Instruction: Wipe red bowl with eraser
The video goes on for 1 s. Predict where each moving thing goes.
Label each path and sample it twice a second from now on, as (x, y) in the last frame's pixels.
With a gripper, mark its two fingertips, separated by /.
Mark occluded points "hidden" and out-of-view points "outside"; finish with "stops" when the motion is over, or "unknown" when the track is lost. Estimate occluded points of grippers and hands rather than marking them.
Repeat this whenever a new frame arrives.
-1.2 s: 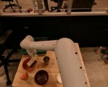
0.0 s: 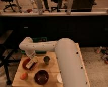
robot's right gripper: (33, 61)/(33, 60) (36, 60)/(35, 60) (34, 59)/(34, 59)

